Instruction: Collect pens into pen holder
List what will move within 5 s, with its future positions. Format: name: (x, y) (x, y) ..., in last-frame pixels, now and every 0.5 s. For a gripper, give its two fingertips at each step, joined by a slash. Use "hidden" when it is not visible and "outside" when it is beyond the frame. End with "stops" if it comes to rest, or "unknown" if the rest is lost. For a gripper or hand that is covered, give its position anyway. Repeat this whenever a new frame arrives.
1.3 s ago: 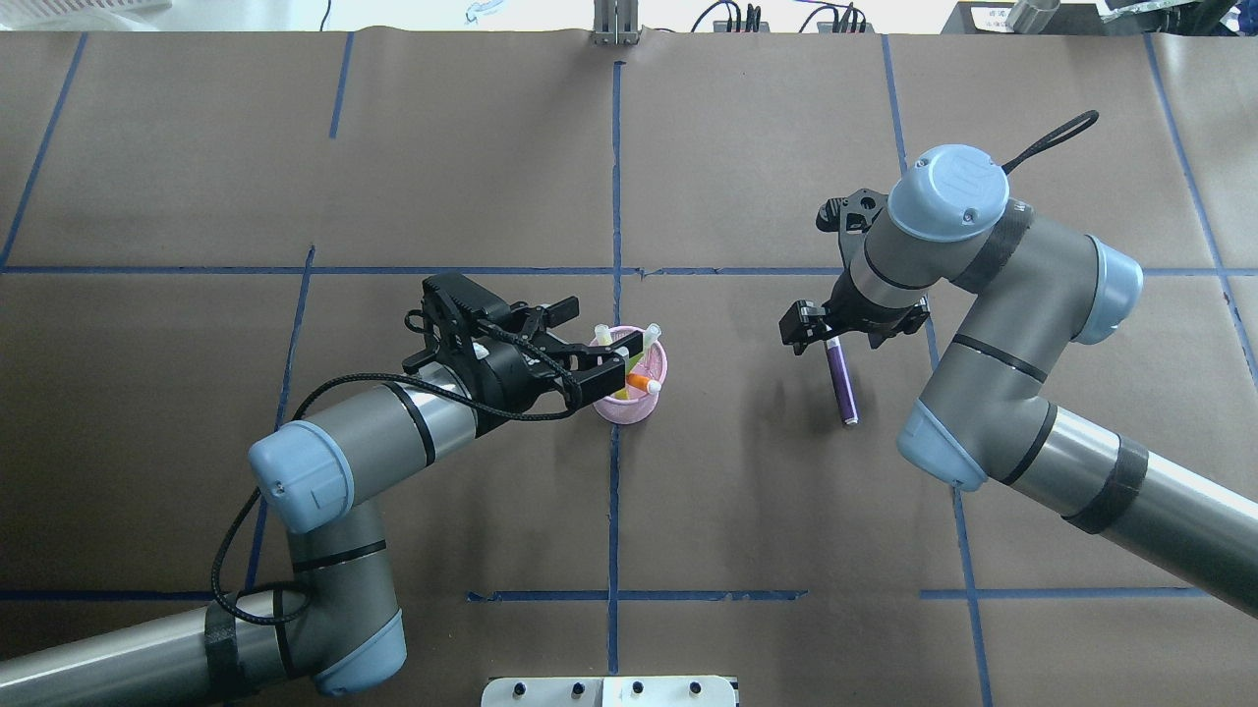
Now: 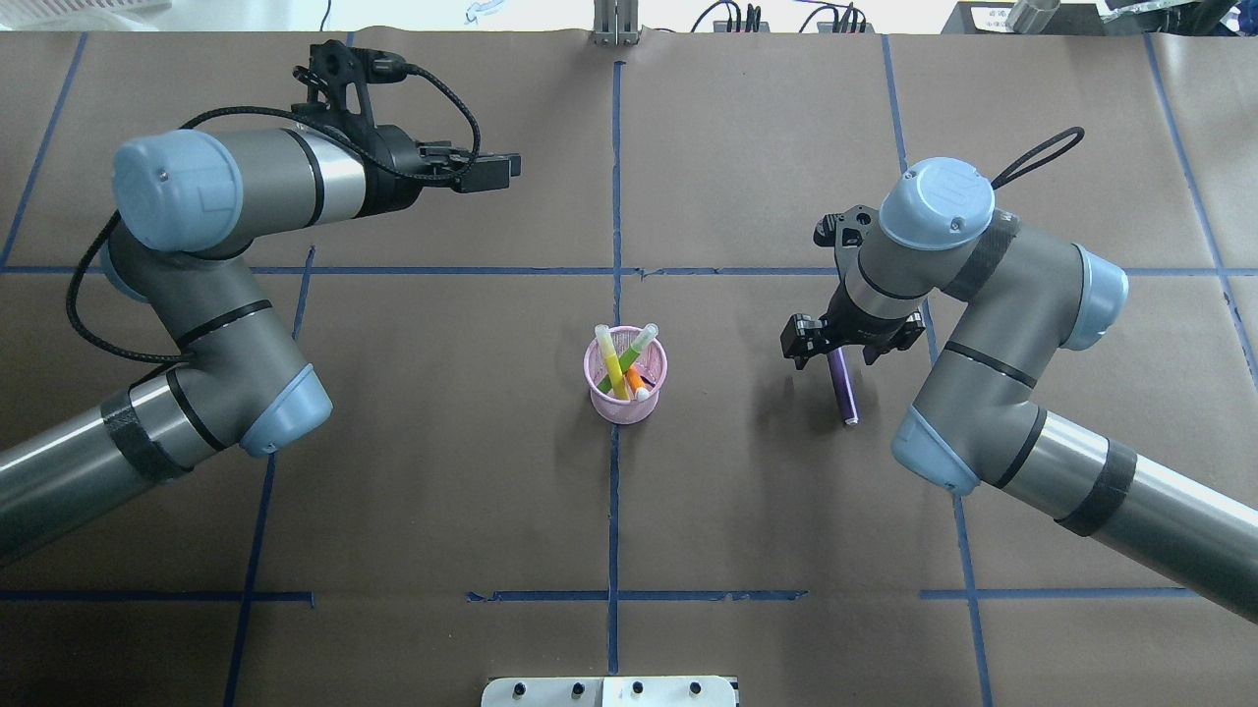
purple marker pen: (841, 379) (841, 379) (841, 379) (839, 379) (838, 365) (821, 322) (774, 283) (726, 243) (670, 229) (636, 250) (623, 284)
robot's left gripper: (454, 151)/(517, 163) (428, 138)/(491, 147) (426, 134)/(488, 142) (424, 131)/(487, 138) (423, 128)/(485, 134) (407, 149)/(469, 154) (304, 180)/(369, 183) (85, 130)/(157, 148) outside outside outside
robot's right gripper: (798, 363)/(865, 359) (815, 366)/(851, 364) (821, 369)/(852, 367) (830, 369)/(841, 368) (832, 360)/(843, 359) (816, 301)/(828, 301) (785, 234)/(798, 234) (732, 214)/(746, 213) (661, 232)/(675, 231) (620, 226)/(635, 226) (612, 276)/(627, 275)

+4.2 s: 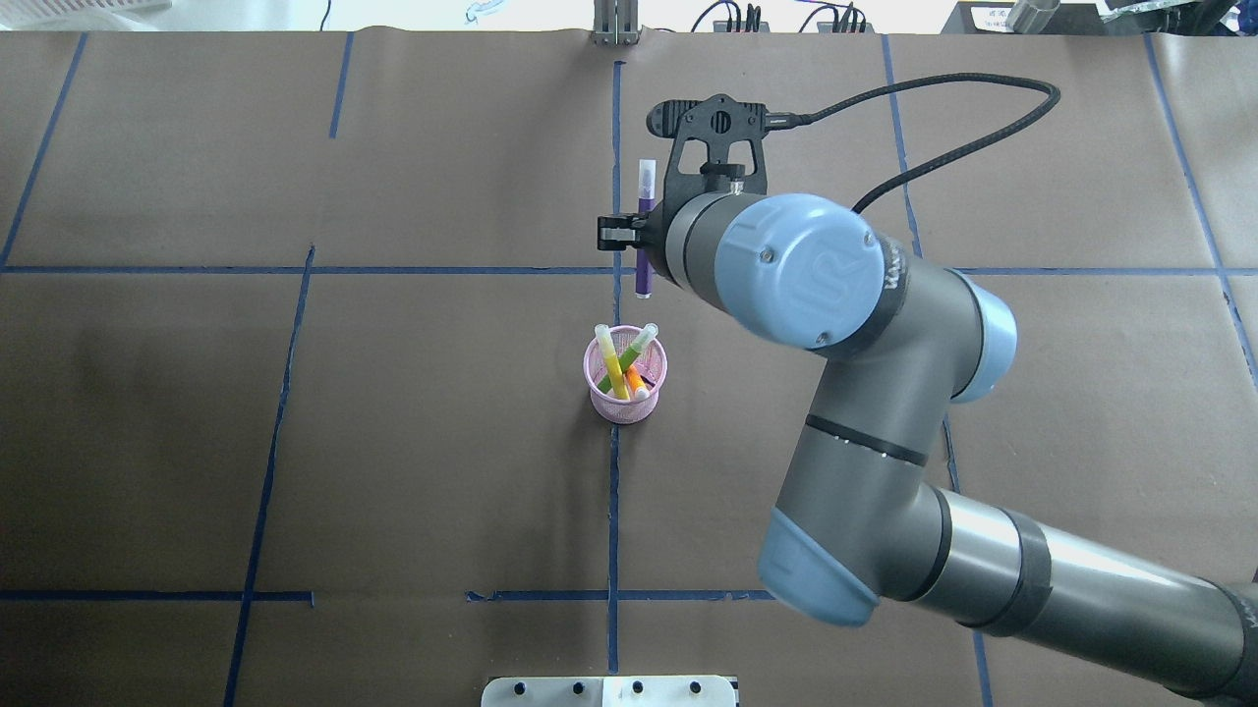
purple marker pen: (645, 230) (631, 264) (617, 298) (624, 336) (623, 350) (627, 340) hidden hidden (625, 367) stops
robot's right gripper: (640, 226)/(654, 226) (617, 241)/(632, 240) (611, 298)/(626, 297) (623, 341)/(637, 339) (618, 348)/(632, 347) (622, 337)/(636, 335) (603, 320)/(656, 315) (586, 272)/(671, 261) (735, 206)/(817, 194) (961, 207)/(1040, 194) (1136, 233)/(1214, 221)

